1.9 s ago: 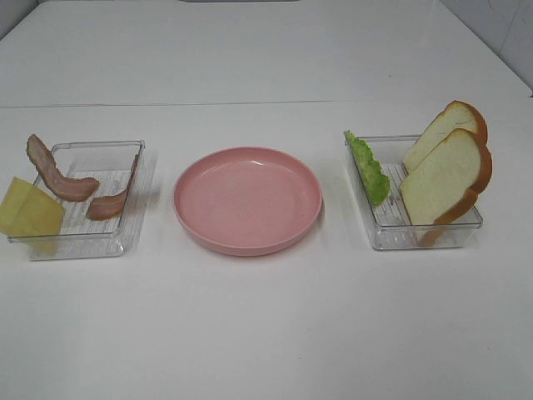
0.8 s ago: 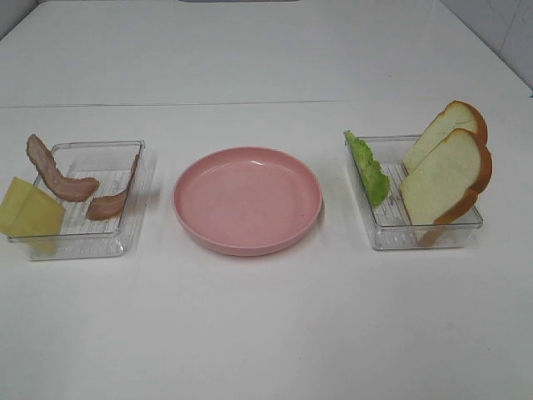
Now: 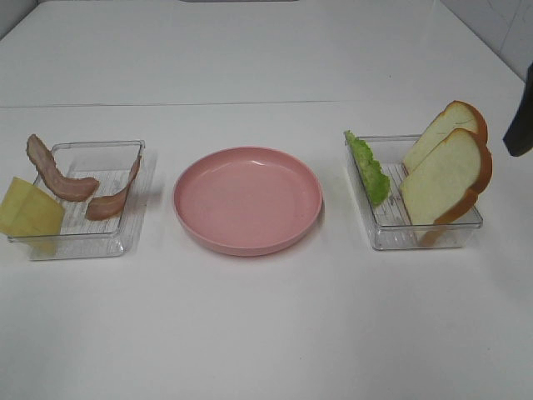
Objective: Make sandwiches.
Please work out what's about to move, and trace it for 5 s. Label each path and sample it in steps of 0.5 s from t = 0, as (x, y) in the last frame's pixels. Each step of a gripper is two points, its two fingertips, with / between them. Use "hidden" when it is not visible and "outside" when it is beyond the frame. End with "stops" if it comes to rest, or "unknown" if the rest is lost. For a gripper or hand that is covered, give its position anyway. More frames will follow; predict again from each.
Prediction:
white bread slice: (446, 183) (446, 183) (446, 183) (445, 184) (443, 176) (435, 148) (427, 119) (371, 98) (238, 103) (241, 165) (244, 177)
right gripper: (512, 155)/(531, 158) (456, 142)/(528, 147) (438, 159)/(507, 167) (430, 172)/(490, 178) (436, 165)/(485, 163) (436, 136)/(480, 136) (437, 108)/(474, 108) (387, 88)/(419, 91) (255, 96)/(284, 103) (252, 157)/(278, 163) (254, 170)/(279, 175)

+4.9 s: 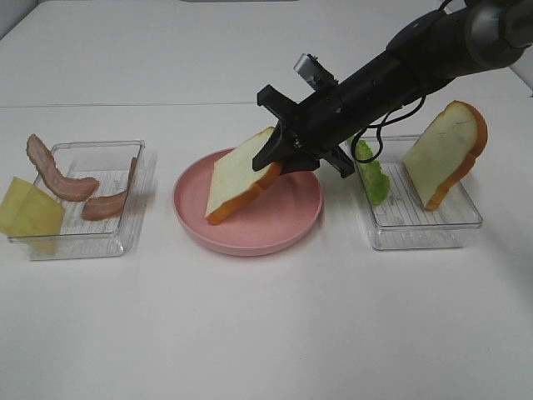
white bread slice: (244, 176) (241, 184) (239, 188) (240, 186) (241, 184) (250, 194) (256, 201) stops
green lettuce leaf: (368, 169) (368, 169) (368, 169) (368, 169) (368, 169) (368, 169) (368, 169) (368, 169) (368, 169) (369, 169) (367, 154)
right gripper: (254, 169)/(279, 174) (251, 175)/(278, 184) (249, 174)/(279, 186) (247, 161)/(282, 180) (245, 148)/(285, 173) (257, 120)/(301, 143) (282, 116)/(332, 131) (315, 137)/(370, 140) (325, 159)/(378, 157) (348, 163)/(366, 160) (363, 146)/(372, 143)

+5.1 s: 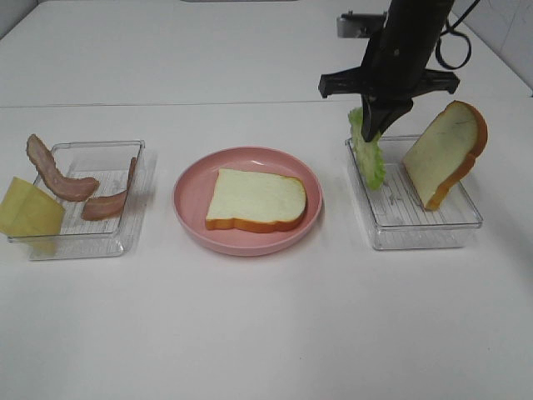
green lettuce leaf: (366, 149) (281, 148) (196, 147) (207, 167) (231, 191) (245, 193) (249, 196) stops
right gripper: (366, 141)/(375, 138) (280, 138)/(290, 136) (194, 136)/(206, 135) (212, 156)/(222, 154) (245, 179)/(253, 175) (263, 182)/(270, 179) (242, 180)/(290, 178) (250, 142)/(317, 137) (408, 43)/(488, 50) (514, 48)/(530, 55) outside

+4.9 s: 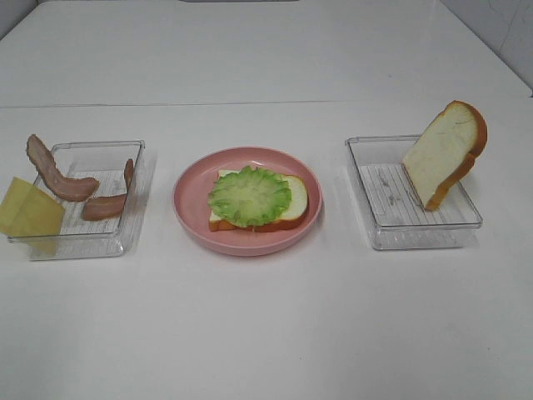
left gripper: outside outside outside outside outside outside outside (1, 138)/(48, 131) (4, 158)/(67, 152) (17, 158)/(53, 155) (21, 158)/(50, 155)

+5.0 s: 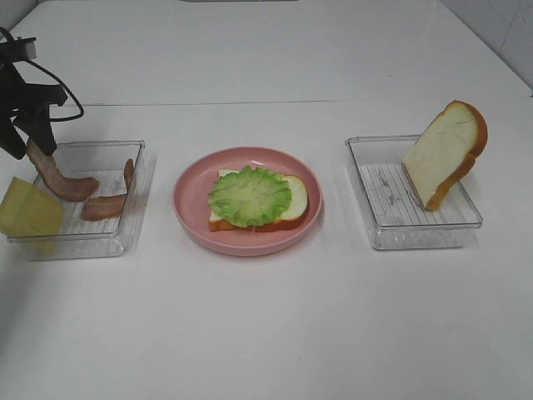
bacon strip: (56, 177) (56, 163) (81, 133) (142, 80) (209, 85) (266, 151) (300, 170) (307, 164) (286, 177) (264, 184) (257, 188)
left gripper: (21, 158)/(50, 155) (26, 143)/(40, 140) (53, 111)/(58, 109) (111, 53)/(117, 51) (189, 61)/(195, 58) (259, 130)/(265, 127) (292, 148)/(298, 144) (294, 146)/(300, 142) (264, 160)/(270, 158) (236, 165)/(242, 163) (214, 162)/(250, 164)

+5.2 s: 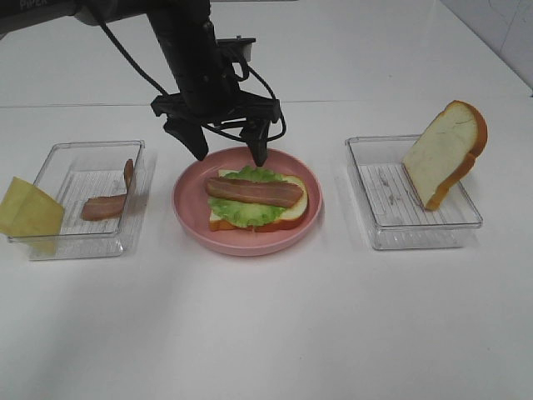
bacon strip: (115, 198) (115, 198) (115, 198) (115, 198) (115, 198) (115, 198) (115, 198) (115, 198) (118, 186) (125, 157) (131, 135)
left gripper: (202, 160)/(260, 165) (150, 106)/(225, 119) (37, 123)/(122, 129) (63, 163)/(140, 168) (79, 174)/(143, 178) (92, 181)/(136, 184) (102, 183)/(127, 185) (114, 183)/(124, 184) (116, 170)/(123, 171) (112, 139)/(120, 139) (110, 116)/(117, 116)

